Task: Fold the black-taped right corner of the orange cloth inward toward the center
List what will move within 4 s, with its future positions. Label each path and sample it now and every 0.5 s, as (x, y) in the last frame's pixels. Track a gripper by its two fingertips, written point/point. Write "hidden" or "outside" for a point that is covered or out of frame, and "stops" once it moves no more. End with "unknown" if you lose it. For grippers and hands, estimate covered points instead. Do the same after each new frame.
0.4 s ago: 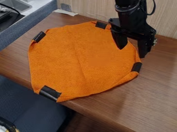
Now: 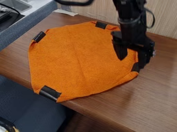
orange cloth with black tape: (82, 60) (83, 60) (83, 60) (84, 62) (82, 63) (78, 63) (76, 63) stops
black robot gripper: (121, 60)/(141, 69) (126, 65)/(140, 71) (131, 70)/(139, 74) (133, 69)/(139, 73) (125, 60)/(131, 64) (105, 47)/(110, 50) (90, 52)/(95, 54) (81, 57)/(89, 60) (74, 54)/(89, 60)

